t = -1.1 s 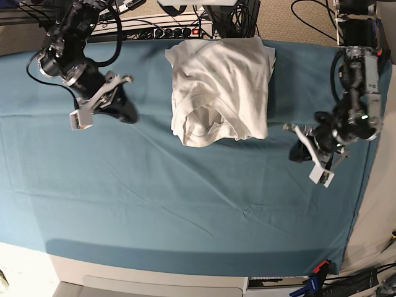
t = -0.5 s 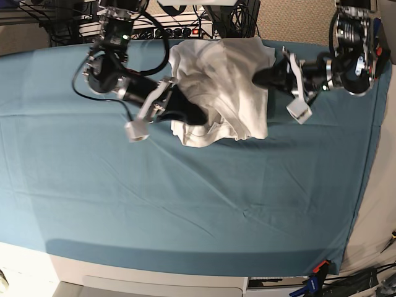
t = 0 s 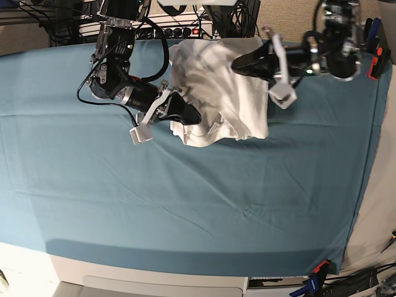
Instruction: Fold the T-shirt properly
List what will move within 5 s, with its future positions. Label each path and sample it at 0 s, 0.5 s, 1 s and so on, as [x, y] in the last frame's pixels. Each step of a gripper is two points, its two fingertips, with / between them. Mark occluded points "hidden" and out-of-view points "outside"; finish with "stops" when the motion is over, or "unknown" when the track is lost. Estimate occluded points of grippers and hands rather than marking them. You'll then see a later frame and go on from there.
robot's left gripper: [235, 70]/[235, 70] [230, 68]/[230, 68] [231, 75]/[231, 75] [260, 99]/[260, 99] [253, 83]/[253, 83] [248, 78]/[248, 77] [251, 77]/[251, 77] [298, 74]/[298, 73] [301, 10]/[301, 10] outside [285, 9]/[285, 9]
robot's right gripper: [200, 114]/[199, 114] [172, 120]/[172, 120] [152, 135]/[152, 135] [175, 136]/[175, 136] [207, 93]/[207, 94] [197, 88]/[197, 88] [192, 102]/[192, 102] [104, 82]/[104, 82] [95, 12]/[94, 12] outside [124, 3]/[124, 3]

